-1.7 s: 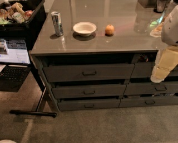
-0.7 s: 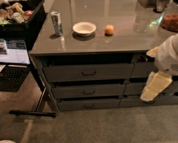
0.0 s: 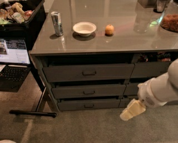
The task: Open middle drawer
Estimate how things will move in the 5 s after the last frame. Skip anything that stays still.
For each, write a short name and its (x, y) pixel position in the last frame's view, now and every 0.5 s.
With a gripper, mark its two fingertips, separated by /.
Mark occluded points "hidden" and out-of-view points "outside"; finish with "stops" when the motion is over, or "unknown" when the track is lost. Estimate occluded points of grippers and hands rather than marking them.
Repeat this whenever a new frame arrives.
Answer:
robot gripper: (123, 118)/(139, 86) (111, 116)/(128, 95) (100, 109)/(117, 102) (101, 107)/(115, 101) (101, 105)/(112, 100) (100, 102)/(107, 99) (101, 97)/(108, 94) (104, 93)/(111, 91) (105, 92)/(108, 90) (104, 92)/(107, 90) (101, 90)/(104, 88)

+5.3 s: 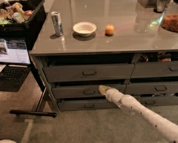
robot gripper: (99, 88)/(101, 86) (98, 85)/(99, 83) (97, 84)/(99, 82) (97, 83)/(99, 81) (97, 84)/(99, 82) (98, 84)/(99, 82) (98, 84)/(100, 82) (99, 84)/(100, 82) (99, 84)/(101, 82) (100, 84)/(102, 82) (101, 84)/(102, 82)

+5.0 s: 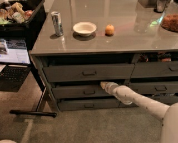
robot gripper: (101, 84)/(102, 82) (101, 84)/(102, 82) (101, 84)/(102, 82) (100, 84)/(102, 82) (99, 84)/(101, 82) (98, 84)/(99, 82) (96, 84)/(98, 82) (96, 85)/(98, 83) (96, 85)/(97, 84) stops

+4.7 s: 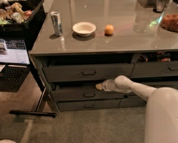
dark gray drawer: (89, 91) (89, 92) (89, 92) (89, 93) (89, 93) (89, 94) (89, 94) (89, 95) (89, 97) (90, 99) (90, 100)
robot gripper: (96, 86)/(97, 84) (96, 87)/(97, 85) (96, 87)/(97, 85) (96, 88)/(98, 86) (97, 89)/(98, 87) (97, 90)/(98, 88) (97, 90)/(98, 89) (98, 92)/(99, 90) (98, 94)/(99, 92) (99, 96)/(101, 94) (101, 99)/(102, 96)

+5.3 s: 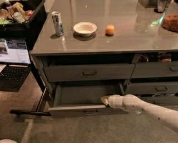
dark gray drawer: (90, 101) (90, 101) (90, 101) (90, 101) (90, 101) (90, 101) (90, 101) (90, 101) (90, 102) (90, 104) (91, 105)
robot gripper: (101, 100)/(103, 97) (101, 101)/(103, 99) (101, 103)/(102, 100) (101, 100)/(103, 98) (101, 97)/(104, 95) (101, 96)/(103, 93) (100, 95)/(102, 92) (100, 97)/(102, 94) (100, 99)/(102, 97) (100, 102)/(102, 100) (101, 105)/(102, 103)

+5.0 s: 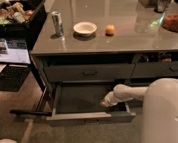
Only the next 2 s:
robot gripper: (101, 105)/(102, 103) (103, 108)/(104, 107) (105, 113)/(107, 113) (105, 114)/(107, 113) (105, 116)/(107, 115)

